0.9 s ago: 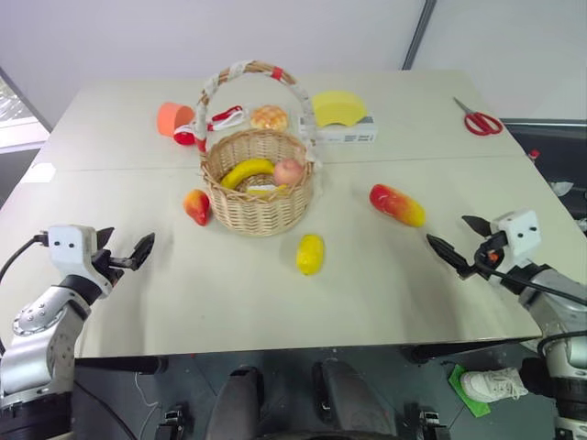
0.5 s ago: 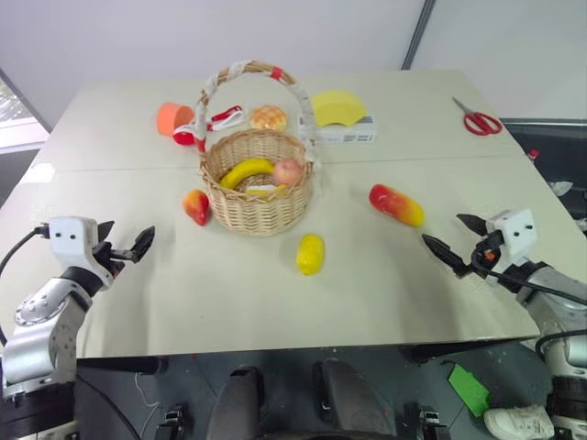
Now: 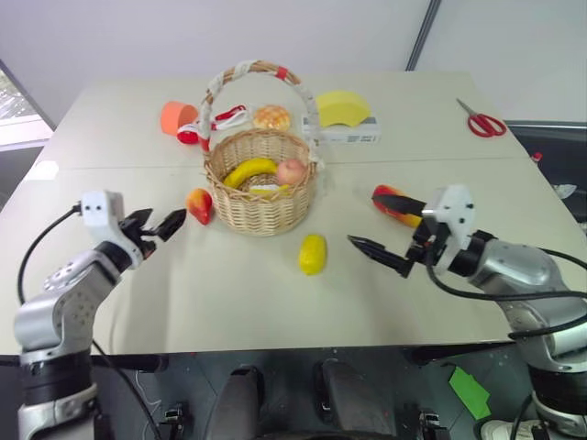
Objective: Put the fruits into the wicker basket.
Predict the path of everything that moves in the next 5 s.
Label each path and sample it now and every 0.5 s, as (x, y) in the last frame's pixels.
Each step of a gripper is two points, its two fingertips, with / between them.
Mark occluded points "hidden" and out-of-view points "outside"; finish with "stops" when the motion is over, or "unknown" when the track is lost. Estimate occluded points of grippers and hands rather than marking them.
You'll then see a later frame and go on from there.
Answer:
red-orange peach: (199, 205) (201, 204) (201, 204) (249, 141) (250, 175) (253, 175) (246, 176) (240, 177) (253, 173) (249, 173) (247, 174)
yellow lemon: (313, 255) (313, 255) (316, 255) (321, 256) (314, 255) (315, 255) (304, 217) (286, 162) (278, 165) (271, 167) (269, 167)
red-yellow mango: (400, 205) (402, 206) (405, 206) (413, 209) (403, 206) (405, 206) (398, 205) hidden (405, 203) (400, 203) (398, 198)
wicker basket: (260, 174) (263, 173) (271, 172) (279, 172) (271, 172) (271, 172) (263, 172) (257, 172) (267, 170) (264, 170) (261, 170)
left gripper: (152, 209)/(186, 209) (194, 207)/(216, 203) (192, 206)/(213, 203) (237, 140)/(264, 150) (260, 136)/(289, 159) (233, 197)/(250, 239) (220, 205)/(240, 241) (211, 210)/(234, 241) (223, 198)/(248, 229) (289, 214)/(308, 258) (300, 223)/(317, 266)
right gripper: (372, 197)/(348, 236) (331, 210)/(311, 256) (328, 211)/(308, 257) (326, 199)/(306, 246) (330, 215)/(305, 245) (330, 245)/(305, 248) (315, 208)/(295, 220) (294, 154)/(276, 174) (293, 119)/(263, 161) (399, 191)/(379, 214) (406, 192)/(391, 211)

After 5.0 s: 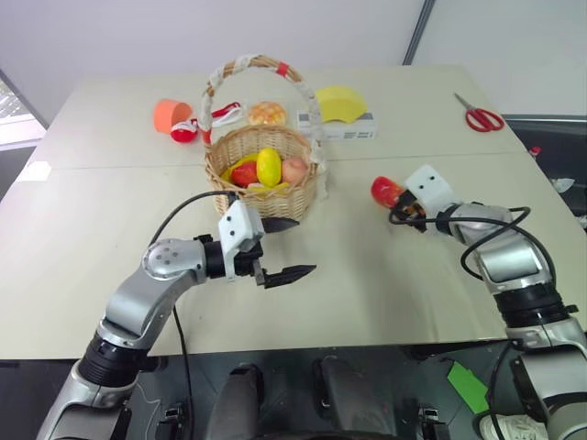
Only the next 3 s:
yellow lemon: (269, 167) (266, 168) (274, 164) (267, 167) (271, 166) (368, 152) hidden
red-yellow mango: (398, 198) (329, 187) (263, 170) (247, 174) (253, 169) (347, 151) (420, 144)
wicker basket: (261, 170) (258, 171) (267, 170) (260, 170) (265, 167) (363, 151) (433, 147)
left gripper: (300, 223)/(317, 266) (216, 197)/(241, 229) (216, 196)/(244, 227) (220, 189)/(249, 218) (227, 186)/(257, 214) (240, 178)/(268, 206) (248, 173)/(276, 201)
right gripper: (406, 192)/(391, 211) (339, 178)/(327, 203) (271, 159)/(253, 175) (327, 140)/(296, 174) (322, 142)/(309, 153) (414, 139)/(405, 152) (482, 145)/(471, 163)

